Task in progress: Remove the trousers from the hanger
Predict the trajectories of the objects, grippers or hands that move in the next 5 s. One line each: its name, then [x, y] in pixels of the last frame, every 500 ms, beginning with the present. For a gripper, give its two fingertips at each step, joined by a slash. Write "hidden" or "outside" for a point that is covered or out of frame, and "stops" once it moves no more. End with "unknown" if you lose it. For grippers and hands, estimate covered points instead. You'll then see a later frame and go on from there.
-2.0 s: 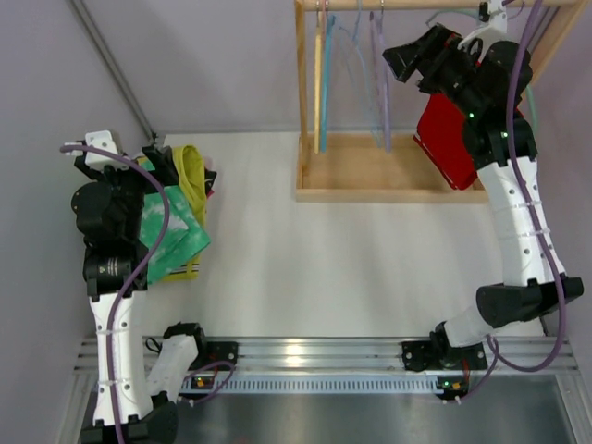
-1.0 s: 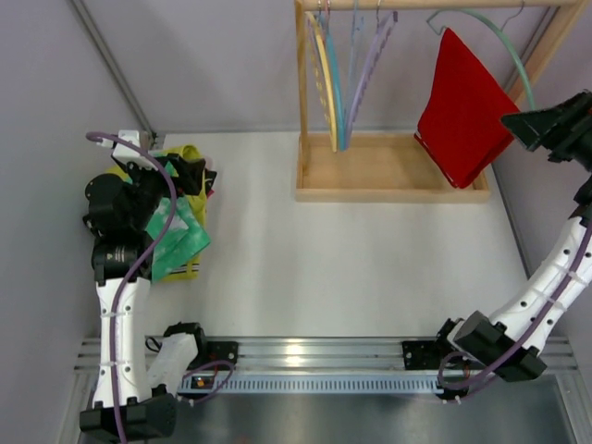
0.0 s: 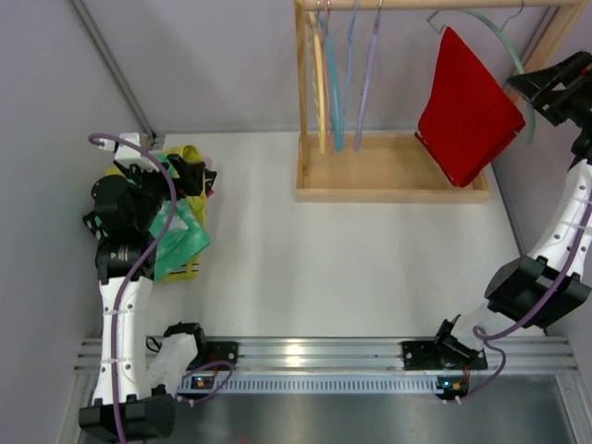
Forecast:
red trousers: [464, 115] [461, 113] [460, 115] [458, 111] [458, 100] [451, 118] [438, 144] [432, 181] [435, 186] stops
green hanger: [490, 67] [489, 74] [487, 78] [488, 73] [491, 65] [482, 80] [471, 110] [460, 147] [462, 151] stops
purple hanger: [368, 79] [376, 79] [376, 79] [379, 78] [377, 76] stops
thin light blue hanger: [349, 79] [353, 79] [347, 79] [353, 78] [358, 76] [357, 76] [357, 76] [356, 76] [361, 76] stops
robot's left gripper: [167, 163]/[202, 163] [167, 164]/[201, 163] [169, 166]/[203, 164] [169, 166]/[203, 164] [168, 166]/[202, 165] [169, 173]/[205, 175] [196, 176]/[230, 190] [285, 204]/[308, 231] [366, 200]/[392, 231] [403, 199]/[431, 229] [406, 187]/[433, 211]
robot's right gripper: [511, 78]/[525, 95] [483, 79]/[488, 91] [473, 76]/[473, 79] [473, 69]/[473, 69] [481, 53]/[480, 53] [469, 81]/[469, 81] [456, 120]/[456, 120] [446, 151]/[446, 151] [452, 144]/[452, 144] stops

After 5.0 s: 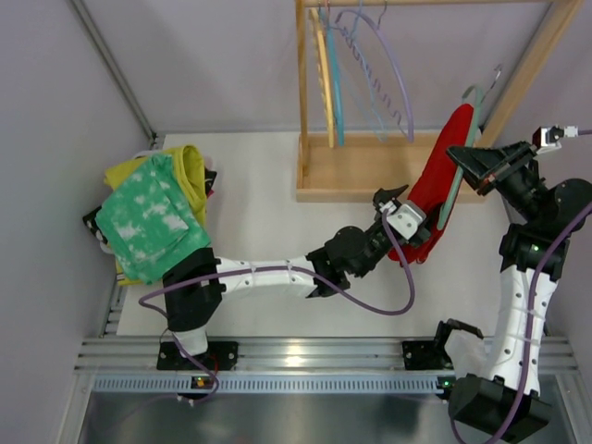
red trousers: [435, 189] [431, 190] [426, 190] [422, 195] [417, 198] [421, 175] [426, 142] [408, 106] [376, 164] [341, 217] [277, 213]
green hanger: [460, 153] [458, 154] [455, 159] [446, 179] [435, 199] [437, 198] [442, 193] [442, 200] [447, 203] stops
purple hanger: [379, 72] [379, 72] [380, 72] [380, 72] [378, 72] [376, 72] [377, 72] [377, 72] [371, 72] [360, 72] [361, 70]
yellow hanger: [324, 76] [320, 76] [324, 76] [324, 76] [324, 76] [323, 76] [323, 76] [323, 76] [321, 76] [316, 75] [306, 71]
teal blue hanger: [334, 76] [333, 76] [336, 76] [336, 76] [333, 76] [333, 76] [333, 76] [333, 76] [331, 76] [323, 76] [315, 73]
thin light blue hanger: [362, 76] [359, 76] [359, 76] [359, 76] [358, 76] [359, 76] [359, 76] [356, 76] [352, 76] [347, 74] [340, 74]
robot's left gripper: [408, 186]/[434, 210] [414, 180]/[435, 198] [420, 181]/[421, 182] [421, 173]/[423, 174] [423, 172]/[424, 173] [434, 139]/[436, 140] [445, 103]/[447, 104] [413, 33]/[416, 35] [377, 107]/[379, 109] [343, 165]/[345, 166] [261, 149]/[263, 150]
robot's right gripper: [450, 147]/[450, 147] [448, 149]/[448, 149] [444, 155]/[444, 155] [431, 180]/[431, 180] [422, 200]/[422, 201] [434, 183]/[434, 183] [441, 178]/[441, 178] [435, 196]/[435, 196] stops

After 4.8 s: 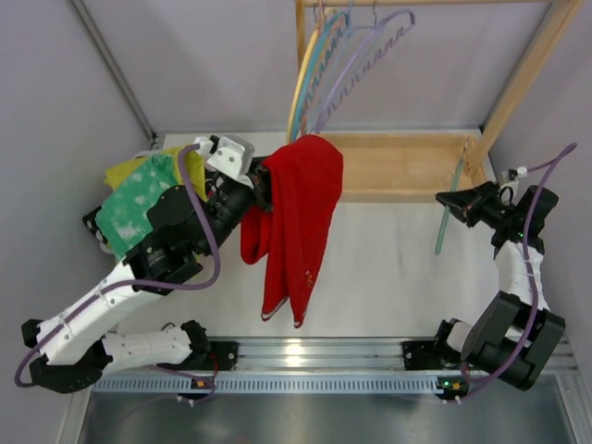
red trousers: [295, 217] [240, 204] [127, 214] [69, 273] [84, 275] [135, 220] [150, 220] stops
green hanger: [450, 203] [453, 199] [457, 187] [457, 180] [457, 177] [457, 176] [459, 174] [452, 167] [432, 140] [427, 89] [416, 61]
purple hanger: [359, 69] [366, 71] [368, 73] stops
yellow hanger: [308, 73] [302, 68] [309, 71] [319, 75] [328, 77] [328, 77] [323, 76] [321, 77] [318, 76] [311, 75] [310, 74]
teal blue hanger: [316, 74] [313, 70] [316, 73] [328, 75] [339, 77] [339, 77] [333, 76] [330, 77] [326, 76] [321, 75] [321, 74]
thin light blue hanger: [340, 74] [339, 72] [339, 74] [350, 75] [352, 76] [356, 76] [349, 76] stops
robot's left gripper: [284, 156]/[286, 157] [212, 141]/[214, 142] [77, 161]/[80, 160] outside [21, 209]/[23, 207] [101, 145]/[103, 145] [133, 158]/[160, 151] [123, 167]/[165, 163] [143, 171]/[184, 172] [153, 171]/[192, 173] [153, 173]/[191, 173]
robot's right gripper: [438, 195]/[438, 195] [440, 192]/[440, 192] [445, 180]/[445, 181] [444, 172]/[444, 172] [444, 171]/[444, 171] [445, 170]/[445, 170] [446, 168]/[446, 169] [440, 164]/[440, 164] [414, 148]/[414, 149] [412, 86]/[412, 87] [400, 63]/[400, 63]

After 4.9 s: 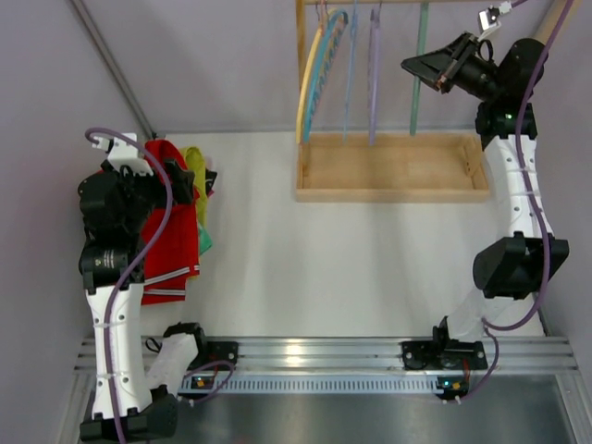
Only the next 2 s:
green hanger: [419, 60] [392, 68] [378, 71] [383, 73] [375, 72]
robot's left gripper: [153, 173]/[192, 173] [153, 176]/[192, 176] [155, 176]/[193, 176] [169, 161]/[204, 164] [224, 138]/[255, 146]
robot's right gripper: [403, 63]/[403, 63] [371, 75]/[371, 75] [362, 77]/[364, 80] [377, 80]/[382, 93] [415, 100]/[422, 115]

